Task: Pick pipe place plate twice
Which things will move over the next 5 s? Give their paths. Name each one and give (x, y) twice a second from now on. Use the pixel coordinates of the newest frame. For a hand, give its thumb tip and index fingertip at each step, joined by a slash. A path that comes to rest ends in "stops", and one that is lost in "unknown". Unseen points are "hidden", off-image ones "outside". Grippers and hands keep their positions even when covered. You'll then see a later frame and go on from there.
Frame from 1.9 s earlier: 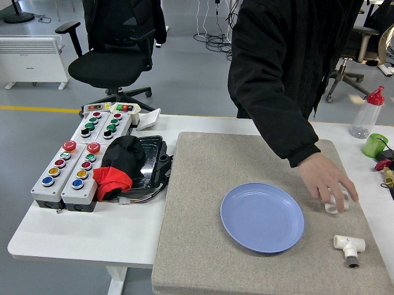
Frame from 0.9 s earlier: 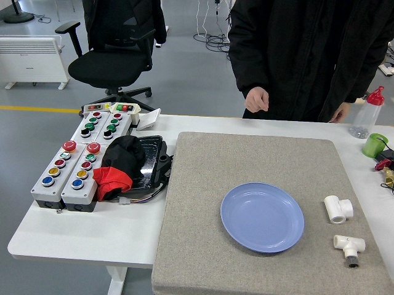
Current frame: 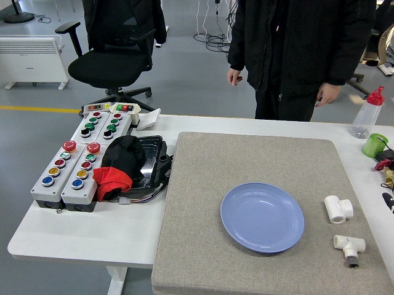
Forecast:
white pipe tee with metal valve: (350, 248) (350, 248) (350, 248) (350, 248) (350, 249) (352, 250) (345, 236) (298, 206) (272, 201) (263, 203) (263, 203)
five-fingered robot hand: (383, 194)/(393, 172) (359, 224)/(380, 197) (348, 261)/(356, 218) (347, 263)/(350, 224) (347, 266)/(345, 231) (348, 269)/(344, 236) (341, 255)/(336, 223) (298, 225)/(288, 194) (274, 218)/(263, 185) (263, 215)/(257, 175) (311, 186)/(313, 146)
human hand on the left: (241, 79)/(235, 85) (242, 76)/(236, 82) (296, 87)/(294, 90) (290, 71)/(287, 73) outside outside outside outside outside (279, 63)/(275, 62) (288, 68)/(285, 68)
human hand on the right: (318, 99)/(316, 106) (333, 98)/(332, 104) (380, 101)/(379, 107) (361, 95)/(360, 101) (358, 83)/(356, 88) (364, 75)/(360, 79) (376, 67)/(374, 71) outside outside (348, 93)/(353, 95) (350, 91)/(355, 93)

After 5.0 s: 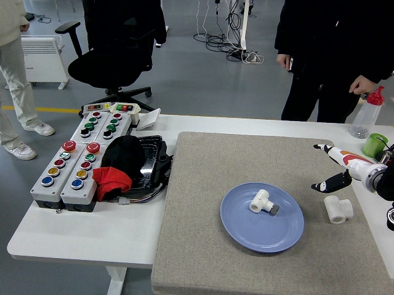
large white pipe tee: (338, 210) (338, 210) (339, 209) (335, 202) (294, 212) (275, 224) (268, 229) stops
five-fingered robot hand: (311, 186)/(313, 146) (327, 216)/(328, 179) (334, 221)/(333, 192) (333, 213)/(329, 187) (297, 224)/(285, 196) (281, 235)/(262, 200) (285, 211)/(270, 168) (313, 135)/(323, 100) (356, 135)/(373, 109) (374, 151)/(387, 134) (376, 154)/(390, 136)
human hand on the left: (288, 68)/(285, 68) (282, 70)/(278, 69) (273, 68)/(270, 66) (283, 72)/(280, 71) (278, 73)/(275, 71) (270, 74)/(266, 73) (268, 73)/(263, 71) (262, 1)/(252, 3) outside outside outside
human hand on the right: (350, 91)/(355, 93) (347, 96)/(352, 98) (348, 94)/(353, 95) (346, 94)/(351, 96) (347, 94)/(352, 96) (345, 92)/(350, 94) (342, 91)/(347, 92) (336, 12)/(336, 25) outside outside outside
bystander's hand: (28, 26)/(25, 31) (36, 17)/(33, 22) (27, 26)/(24, 31) (26, 29)/(23, 34) (26, 31)/(23, 36) (17, 33)/(12, 36) outside outside outside outside outside

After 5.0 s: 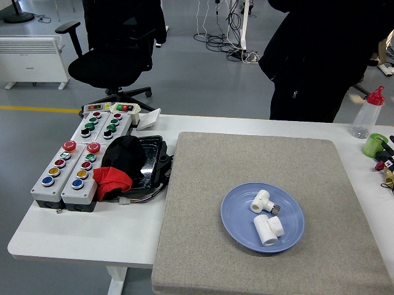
large white pipe tee: (268, 229) (268, 229) (268, 229) (268, 229) (268, 229) (270, 229) (277, 227) (277, 224) (280, 214) (341, 241) (349, 250)
five-fingered robot hand: (376, 154)/(390, 136) (377, 152)/(392, 135) (376, 151)/(389, 135) (371, 152)/(383, 136) (369, 152)/(381, 136) (368, 153)/(381, 136) (369, 158)/(381, 141) (374, 157)/(387, 141) outside outside outside
human hand on the left: outside (324, 2)/(321, 6) (295, 63)/(288, 73) (283, 88)/(275, 92) (274, 156)/(271, 165) (283, 213)/(262, 225) (289, 216)/(271, 236) (288, 213)/(272, 233) (286, 200)/(276, 222) (348, 250)/(329, 257) (369, 256)/(339, 262)
human hand on the right: outside (325, 2)/(331, 10) (292, 49)/(299, 60) (303, 84)/(299, 97) outside outside outside outside outside outside outside

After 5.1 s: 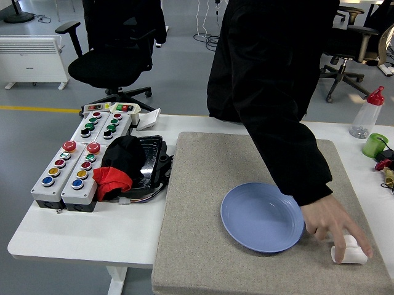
white pipe tee with metal valve: hidden (334, 197) (340, 206) (332, 209) stops
human hand on the left: (371, 256)/(339, 262) (362, 195)/(350, 207) (350, 206)/(336, 216) (340, 205)/(334, 221) (260, 117)/(256, 127) (234, 70)/(228, 75) (227, 92)/(224, 95) (228, 76)/(225, 81) (269, 93)/(267, 96) (287, 14)/(239, 5) outside
human hand on the right: outside outside outside outside outside (332, 114)/(334, 122) (313, 96)/(313, 101) (325, 91)/(325, 95) (345, 115)/(347, 120) (347, 112)/(352, 117) (341, 105)/(342, 111)

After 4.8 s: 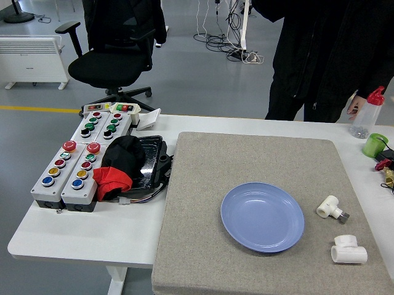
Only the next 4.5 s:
human hand on the left: outside outside outside outside (271, 89)/(266, 89) (288, 77)/(282, 80) (282, 75)/(275, 78) (300, 71)/(296, 73) (322, 70)/(318, 73) (324, 75)/(321, 78)
human hand on the right: (348, 112)/(350, 119) (330, 94)/(331, 98) (324, 84)/(327, 88) (346, 62)/(347, 68) (363, 53)/(365, 60) (361, 87)/(364, 93) (360, 96)/(361, 103) (359, 98)/(361, 103) (365, 77)/(368, 82) (382, 94)/(385, 99)

